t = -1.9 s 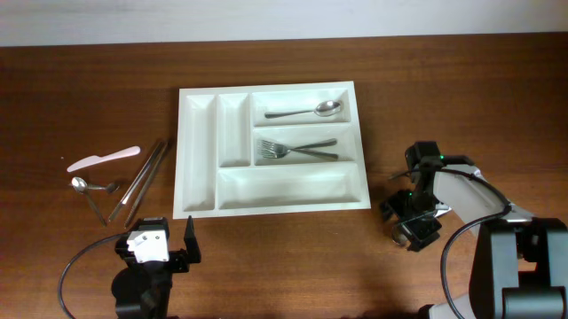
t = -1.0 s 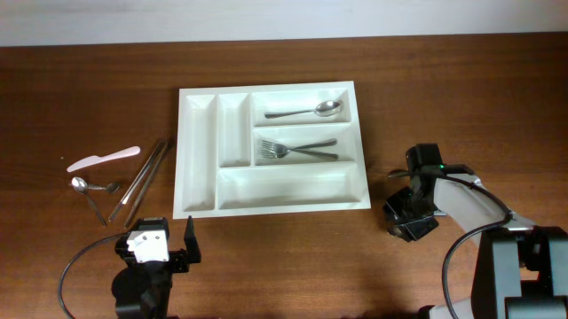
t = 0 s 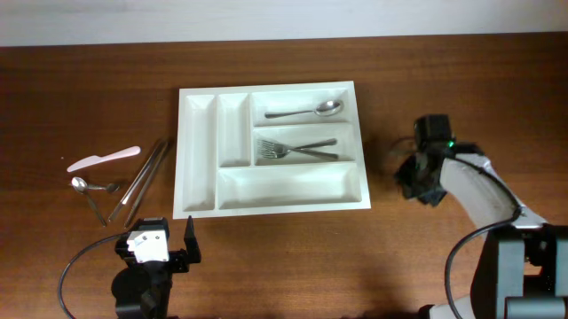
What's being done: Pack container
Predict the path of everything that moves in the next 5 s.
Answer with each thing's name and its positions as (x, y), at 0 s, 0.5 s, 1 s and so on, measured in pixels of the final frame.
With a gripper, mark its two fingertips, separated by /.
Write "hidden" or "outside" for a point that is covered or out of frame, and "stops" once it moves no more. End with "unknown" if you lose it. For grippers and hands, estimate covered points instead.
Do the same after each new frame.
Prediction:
large metal spoon: hidden hidden (379, 53) (327, 73) (312, 96) (307, 108) (302, 111) stops
robot's left gripper: (143, 221)/(190, 218) (143, 221)/(190, 218) (143, 221)/(190, 218) (143, 221)/(190, 218) (143, 221)/(190, 218) (143, 221)/(190, 218) (143, 221)/(190, 218) (143, 221)/(190, 218) (143, 221)/(190, 218) (141, 220)/(188, 217) (115, 213)/(168, 205)
robot's right gripper: (406, 188)/(416, 195) (418, 111)/(428, 119) (338, 72)/(346, 82) (288, 86)/(293, 97) (291, 109)/(296, 121) (287, 106)/(290, 118) (282, 92)/(290, 122) (303, 87)/(333, 110) (440, 71)/(483, 87) (489, 86)/(531, 108) (484, 85)/(525, 107)

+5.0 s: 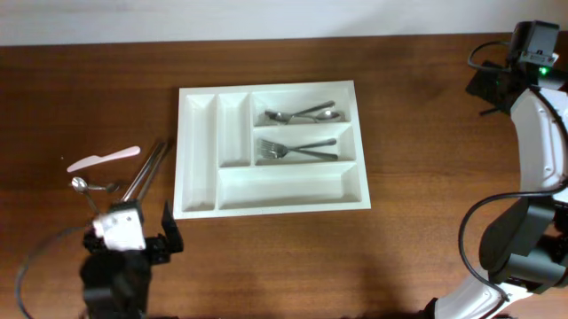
pale pink plastic knife: (104, 159) hidden hidden (104, 159) (104, 159) (104, 159) (104, 159) (104, 159) (104, 159) (104, 159) (67, 167)
robot's left gripper: (115, 213)/(168, 205) (140, 179)/(190, 176) (128, 185)/(167, 165) (93, 205)/(130, 183) (81, 192)/(119, 176) (95, 202)/(130, 191) (95, 198)/(129, 187) (104, 200)/(138, 188) (117, 193)/(144, 182) (129, 191)/(140, 186) (133, 197)/(141, 193)

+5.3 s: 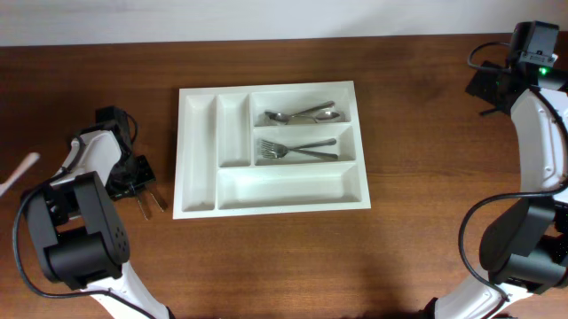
metal tongs: (138, 175) (138, 173) (194, 173) (251, 173) (285, 178) (287, 182) (288, 185) stops
robot's left gripper: (137, 195)/(137, 195) (137, 192)/(137, 192) (149, 125)/(149, 125) (247, 148)/(247, 148) (266, 180)/(266, 180) (270, 177)/(271, 182) (273, 145)/(279, 182) (220, 95)/(256, 117) (149, 131)/(191, 125) (102, 184)/(141, 162) (48, 163)/(90, 143)

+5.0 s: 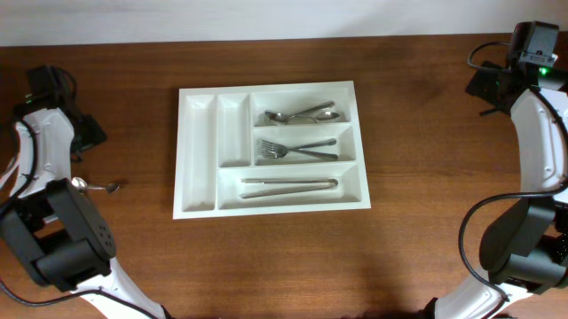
pale pink plastic knife: (2, 183) hidden (2, 183) (3, 181) (8, 175) (13, 170) (54, 167) (59, 167) (61, 166) (59, 169) (52, 174)
robot's left gripper: (48, 163)/(90, 143) outside/(31, 158) outside/(1, 171) outside/(12, 159) outside/(30, 151) (7, 178)/(40, 155) (54, 166)/(84, 144) (59, 163)/(79, 148) (61, 166)/(65, 163) (52, 190)/(78, 172) (61, 189)/(70, 182)

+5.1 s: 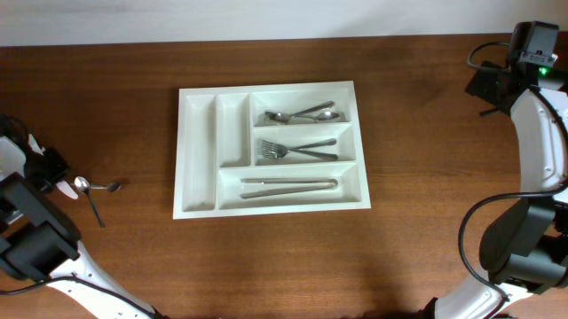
pale pink plastic knife: (51, 175) (56, 163) (62, 151) (66, 140) (64, 125) (63, 103) (126, 87) (199, 80) (236, 101) (235, 118) (238, 130)
robot's left gripper: (62, 187)/(68, 183) (61, 178)/(66, 175) (67, 165)/(72, 161) (69, 152)/(73, 148) (68, 140)/(72, 136) (63, 118)/(67, 114) (110, 88)/(115, 86) (205, 89)/(211, 88) (231, 111)/(237, 111) (222, 127)/(228, 127) (209, 126)/(240, 125)

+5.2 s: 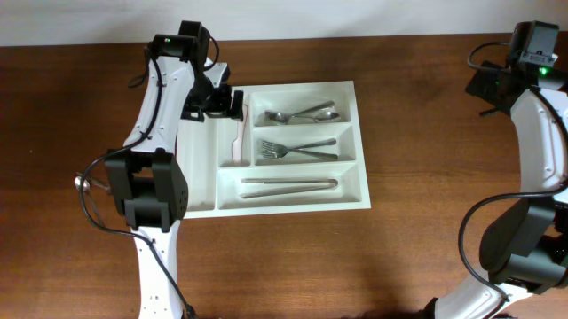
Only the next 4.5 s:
robot's left gripper: (207, 119)/(244, 119) (144, 136)/(180, 122) (115, 140)/(152, 121) (107, 153)/(144, 131) (113, 198)/(150, 175) (96, 189)/(130, 163) (108, 200)/(138, 178) (114, 197)/(131, 184) (103, 197)/(119, 185) (110, 194)/(118, 188)

